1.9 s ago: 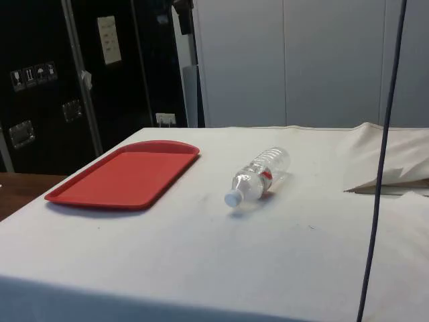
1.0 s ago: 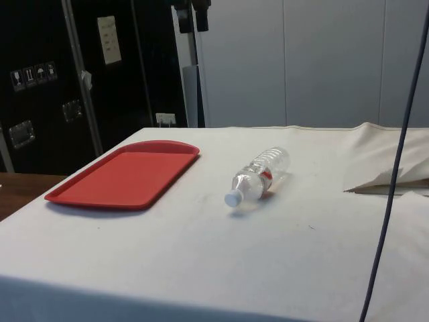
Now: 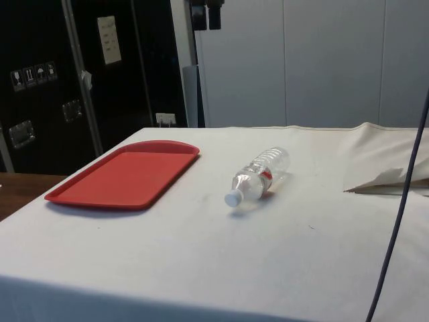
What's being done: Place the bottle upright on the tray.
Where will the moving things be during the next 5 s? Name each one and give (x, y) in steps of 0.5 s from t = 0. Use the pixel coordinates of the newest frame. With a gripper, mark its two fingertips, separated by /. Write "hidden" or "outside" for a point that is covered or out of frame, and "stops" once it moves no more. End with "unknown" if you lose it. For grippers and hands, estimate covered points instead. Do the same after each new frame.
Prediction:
black two-finger gripper: (200, 30)/(215, 28) (208, 34)/(221, 32) (217, 40)/(228, 34) (229, 40)/(240, 33) (241, 39)/(250, 33) (242, 40)/(251, 34) (249, 40)/(251, 35) (254, 45)/(250, 40) (259, 51)/(248, 46) (263, 57)/(246, 52) (266, 60)/(245, 56)

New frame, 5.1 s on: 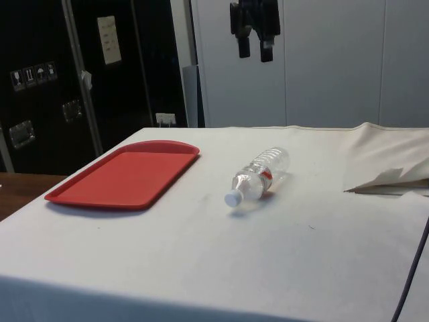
black two-finger gripper: (267, 60)/(245, 56) (270, 60)/(243, 58) (273, 61)/(241, 59) (276, 61)/(239, 60) (278, 61)/(238, 61) (280, 62)/(237, 63) (282, 62)/(237, 64) (281, 73)/(237, 75) (276, 90)/(232, 91) (274, 105)/(230, 105) (271, 121)/(228, 120)

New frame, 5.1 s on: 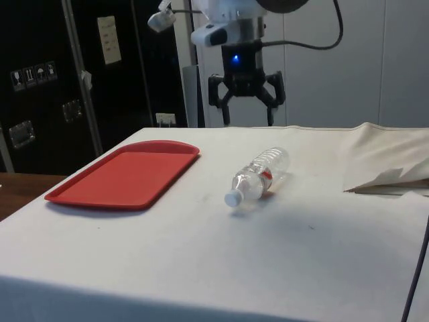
black two-finger gripper: (271, 124)/(227, 123) (269, 136)/(227, 137) (273, 144)/(233, 145) (273, 146)/(233, 146) (273, 148)/(234, 148) (273, 150)/(234, 150) (272, 148)/(234, 148) (273, 146)/(236, 145) stops

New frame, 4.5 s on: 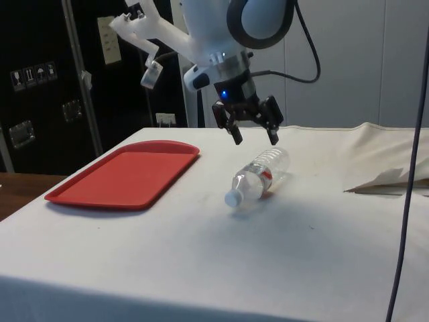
black two-finger gripper: (275, 144)/(239, 143) (274, 146)/(238, 145) (273, 149)/(238, 148) (273, 153)/(237, 151) (273, 160)/(237, 158) (273, 168)/(237, 166) (270, 178)/(235, 175) (271, 184)/(236, 179) (271, 184)/(236, 180) (271, 184)/(236, 180) (267, 184)/(239, 180)

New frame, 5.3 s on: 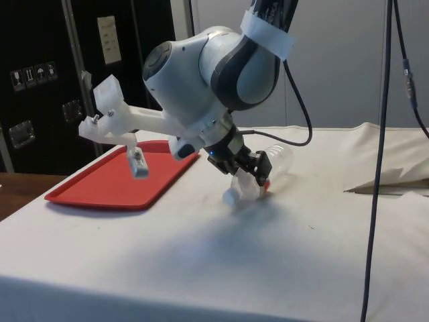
clear plastic water bottle: (259, 174) (259, 172) (256, 160) (254, 146) (251, 139) (247, 138) (243, 133) (239, 115) (232, 108) (222, 107) (207, 108)
black two-finger gripper: (261, 184)/(243, 180) (261, 182)/(242, 178) (258, 171)/(239, 167) (255, 157)/(237, 154) (252, 149)/(234, 146) (248, 147)/(230, 144) (244, 141)/(225, 139) (241, 123)/(222, 122) (234, 115)/(215, 114) (224, 113)/(206, 113) (209, 114)/(192, 114)

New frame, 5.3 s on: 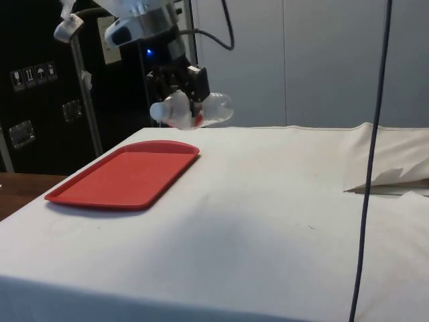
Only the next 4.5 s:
clear plastic water bottle: (192, 109) (169, 112) (147, 114) (136, 117) (134, 121) (129, 116) (117, 106) (106, 98) (97, 98) (96, 98)
black two-finger gripper: (195, 116)/(178, 115) (171, 118)/(155, 117) (148, 120)/(133, 119) (136, 123)/(122, 121) (133, 126)/(121, 124) (127, 121)/(116, 118) (114, 110)/(106, 107) (101, 102)/(95, 99) (92, 101)/(87, 97) (90, 101)/(86, 98)

